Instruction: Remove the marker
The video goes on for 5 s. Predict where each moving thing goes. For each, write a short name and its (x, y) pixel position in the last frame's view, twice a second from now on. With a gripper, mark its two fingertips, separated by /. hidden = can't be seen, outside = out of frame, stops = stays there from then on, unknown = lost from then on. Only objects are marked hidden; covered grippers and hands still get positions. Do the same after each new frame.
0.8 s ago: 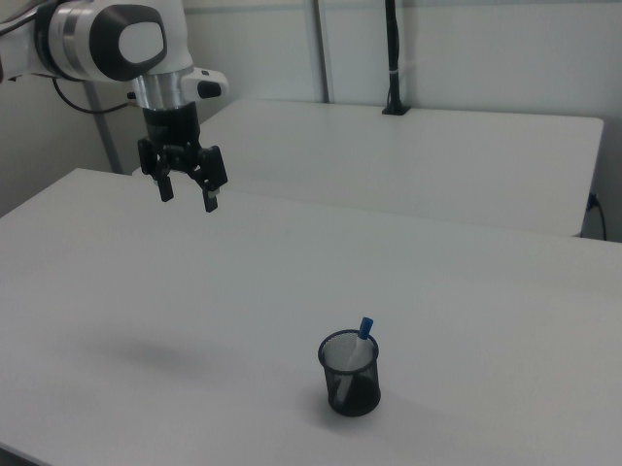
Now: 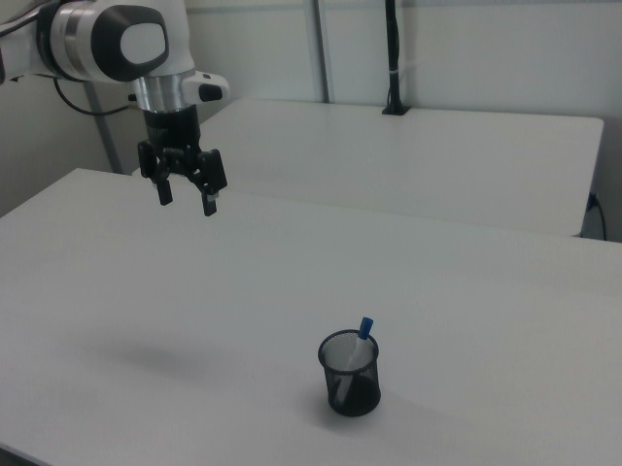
blue and white marker: (353, 362) (353, 362) (353, 362) (353, 362) (353, 362) (353, 362) (353, 362) (352, 359) (330, 290) (297, 243) (229, 270)
gripper: (211, 213)/(170, 204) (209, 218)/(169, 209) (227, 227)/(188, 215) (334, 289)/(291, 268) (381, 323)/(339, 300) (379, 333)/(349, 318) (368, 333)/(358, 329) (369, 331)/(359, 326) (368, 264)/(358, 260) (303, 210)/(293, 207) (238, 236)/(230, 233)

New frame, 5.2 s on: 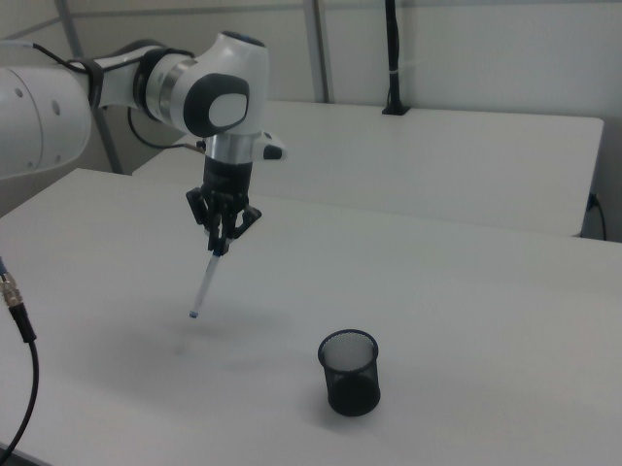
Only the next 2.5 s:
blue and white marker: (208, 279) (206, 307) (216, 320) stops
gripper: (224, 251)/(216, 248) (222, 283)/(214, 281) (237, 296)/(219, 291) (247, 263)/(211, 253) (240, 222)/(204, 213) unknown

